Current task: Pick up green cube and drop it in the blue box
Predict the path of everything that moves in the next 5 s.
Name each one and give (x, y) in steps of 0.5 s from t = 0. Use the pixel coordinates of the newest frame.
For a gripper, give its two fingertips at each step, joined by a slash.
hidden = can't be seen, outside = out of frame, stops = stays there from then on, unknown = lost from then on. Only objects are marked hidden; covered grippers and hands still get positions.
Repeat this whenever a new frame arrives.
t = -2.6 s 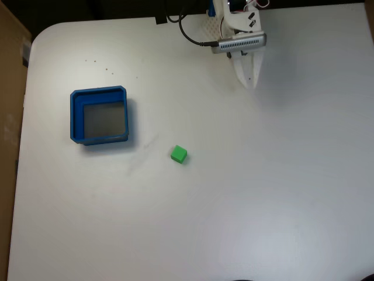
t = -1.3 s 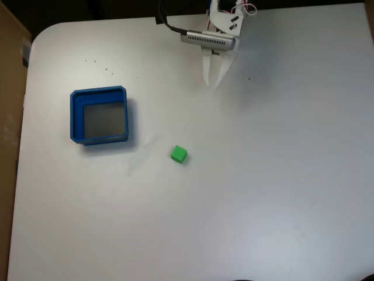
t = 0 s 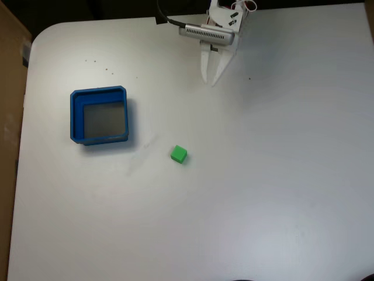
gripper: (210, 84)/(208, 84) (207, 92)/(205, 92) (197, 121)/(195, 120) (188, 139)/(186, 138) (176, 146)/(170, 145) (178, 149)/(160, 146) (184, 151)/(165, 148) (189, 151)/(171, 147) (197, 154)/(179, 152) (196, 161)/(178, 159) (194, 170)/(176, 167)

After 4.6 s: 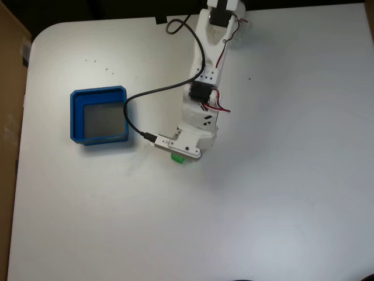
green cube: (179, 155) (179, 155) (180, 156) (181, 156) (183, 155) (164, 141) (139, 125) (120, 112) (107, 101) (98, 97) (96, 105)
gripper: (195, 164)/(177, 162) (194, 170)/(176, 167) (192, 169)/(175, 167) (189, 169)/(179, 167) (190, 165)/(183, 164) (180, 160)/(172, 158) (148, 138)/(140, 135) (106, 109)/(99, 104) (91, 98)/(85, 93) (94, 103)/(89, 98) (89, 116)/(84, 111)

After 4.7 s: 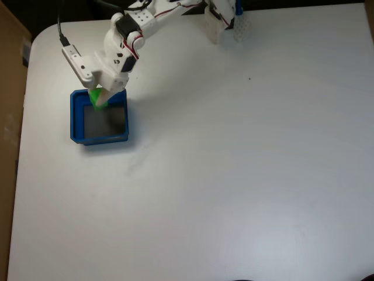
green cube: (98, 99) (95, 108) (95, 108) (98, 126) stops
gripper: (94, 107)/(88, 102) (90, 117)/(84, 112) (90, 117)/(84, 112) (90, 117)/(83, 111) (94, 117)/(87, 111) (114, 94)/(107, 87) (129, 70)/(122, 64) (165, 71)/(157, 66) (181, 81)/(173, 77) (208, 91)/(199, 88) (249, 91)/(240, 92)

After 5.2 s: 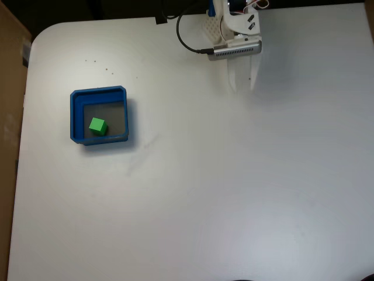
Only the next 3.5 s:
gripper: (250, 91)/(241, 92) (250, 90)/(248, 90) stops

